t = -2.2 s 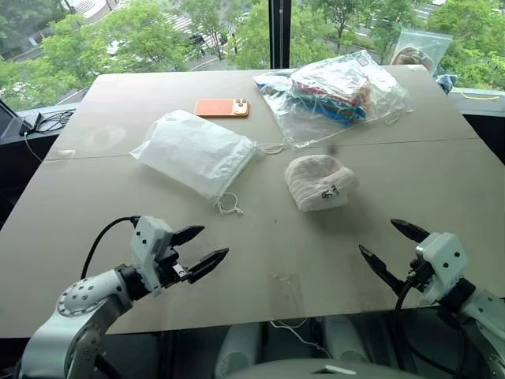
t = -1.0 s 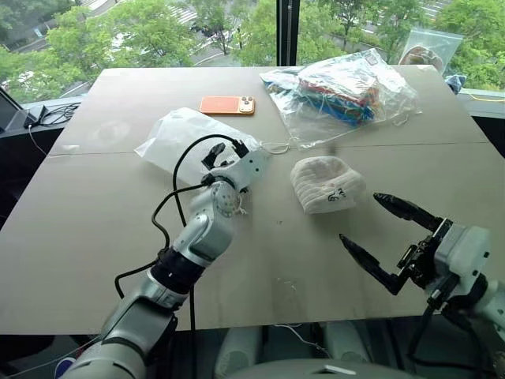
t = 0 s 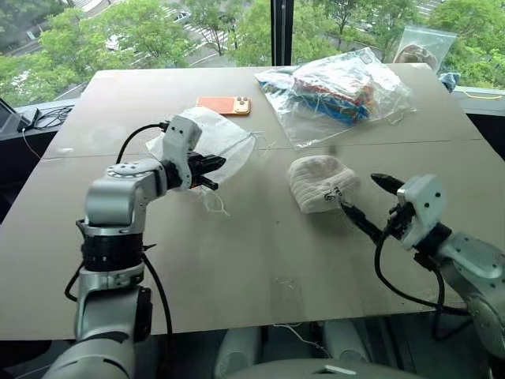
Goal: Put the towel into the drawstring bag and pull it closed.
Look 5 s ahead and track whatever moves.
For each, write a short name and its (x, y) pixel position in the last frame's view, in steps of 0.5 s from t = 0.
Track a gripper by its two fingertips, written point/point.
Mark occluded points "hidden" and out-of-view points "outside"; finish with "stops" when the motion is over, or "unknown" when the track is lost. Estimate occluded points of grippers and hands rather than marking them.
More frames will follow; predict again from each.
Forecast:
white drawstring bag: (207, 147) (214, 152) (221, 156) (231, 153) (231, 147) (217, 135) (207, 122) (208, 127) (208, 133) (213, 136) (203, 130)
folded beige towel: (322, 184) (317, 185) (312, 186) (289, 184) (273, 183) (265, 185) (253, 188) (253, 185) (254, 182) (254, 177) (248, 173)
left gripper: (224, 159)/(226, 161) (233, 167)/(235, 169) (242, 171)/(244, 173) (251, 166)/(252, 169) (257, 162)/(259, 167) (262, 161)/(265, 165) (270, 154)/(273, 157) (273, 165)/(276, 169) (277, 177)/(279, 180) (264, 174)/(267, 177) (260, 172)/(263, 175)
right gripper: (371, 176)/(341, 203) (348, 173)/(327, 191) (322, 182)/(312, 193) (302, 179)/(296, 186) (286, 178)/(281, 182) (274, 181)/(271, 183) (261, 187)/(258, 190) (259, 185)/(257, 188) (257, 183)/(255, 186) (263, 175)/(260, 177) (256, 172)/(254, 175)

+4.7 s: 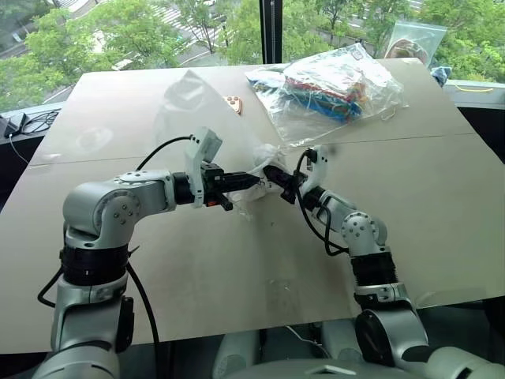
white drawstring bag: (211, 134) (197, 128) (207, 107) (210, 123) (234, 163) (234, 172) (230, 168) (231, 167) (235, 167) stops
folded beige towel: (254, 174) (245, 172) (247, 153) (249, 151) (237, 171) (232, 174) (231, 171) (232, 169) stops
left gripper: (258, 177)/(260, 180) (262, 169)/(264, 172) (251, 165)/(253, 167) (274, 157)/(277, 160) (261, 166)/(264, 168) (245, 165)/(247, 168) (250, 166)/(252, 168) (254, 165)/(257, 168) (249, 160)/(252, 163) stops
right gripper: (267, 167)/(264, 169) (249, 175)/(247, 178) (261, 157)/(258, 160) (265, 161)/(262, 164) (255, 182)/(252, 186) (288, 164)/(270, 183) (294, 155)/(287, 162) (297, 156)/(291, 161) (301, 163)/(285, 177) (297, 161)/(289, 169) (298, 159)/(294, 162)

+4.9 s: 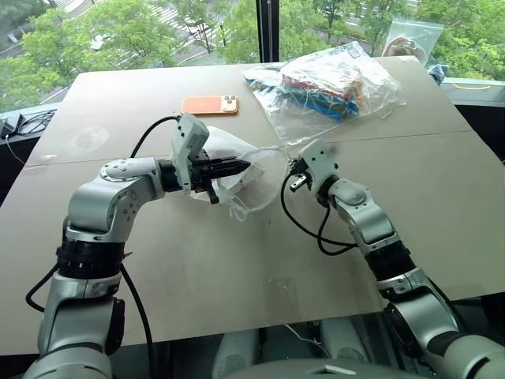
white drawstring bag: (235, 167) (242, 161) (237, 161) (235, 164) (236, 164) (236, 164) (240, 151) (264, 85) (356, 112) (422, 126) (388, 135)
folded beige towel: (233, 167) (242, 163) (239, 162) (237, 163) (239, 163) (238, 163) (241, 155) (274, 138) hidden hidden hidden
left gripper: (249, 162)/(251, 164) (245, 152)/(248, 155) (227, 176)/(234, 183) (210, 211)/(221, 219) (222, 221)/(235, 230) (242, 220)/(245, 222) (211, 193)/(215, 196) (140, 21)/(144, 24) (145, 49)/(148, 52) (176, 93)/(180, 94) (234, 129)/(241, 135)
right gripper: (293, 160)/(289, 164) (319, 152)/(315, 155) (325, 150)/(321, 153) (320, 153)/(316, 157) (319, 155)/(315, 158) (320, 156)/(317, 159) (365, 104)/(362, 107) (426, 4)/(422, 8) (447, 7)/(442, 11) (439, 4)/(434, 8) outside

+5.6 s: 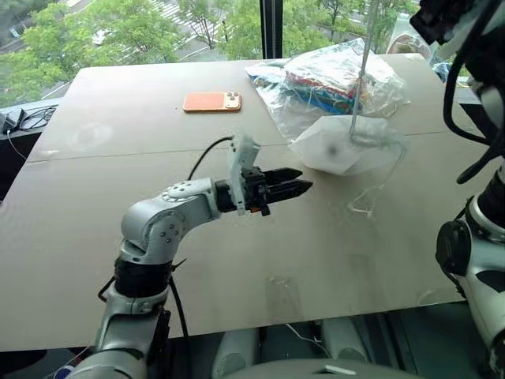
white drawstring bag: (347, 144) (355, 144) (357, 132) (324, 107) (324, 142) (327, 132) (329, 123) (326, 140) (311, 168) (333, 180) (339, 182)
folded beige towel: hidden hidden hidden (324, 134) hidden hidden hidden (316, 164) hidden hidden hidden
left gripper: (303, 172)/(313, 183) (366, 185)/(379, 195) (371, 155)/(386, 164) (299, 111)/(310, 117) (300, 137)/(308, 144) (294, 123)/(304, 130) (289, 110)/(300, 115) (275, 97)/(286, 101) (266, 114)/(276, 116) (271, 141)/(278, 148) (289, 139)/(298, 148)

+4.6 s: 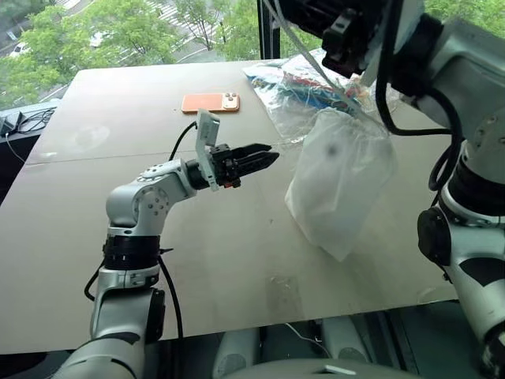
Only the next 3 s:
white drawstring bag: (339, 182) (338, 182) (335, 184) (332, 177) (315, 148) (298, 118) (289, 163)
left gripper: (272, 147)/(279, 155) (290, 139)/(300, 150) (300, 140)/(308, 155) (300, 133)/(306, 146) (245, 100)/(251, 108) (190, 66)/(195, 70) (185, 99)/(189, 101)
right gripper: (262, 0)/(259, 0) (254, 0)/(251, 0) (241, 0)/(238, 0) (245, 0)/(241, 0) outside outside (466, 88)/(462, 93)

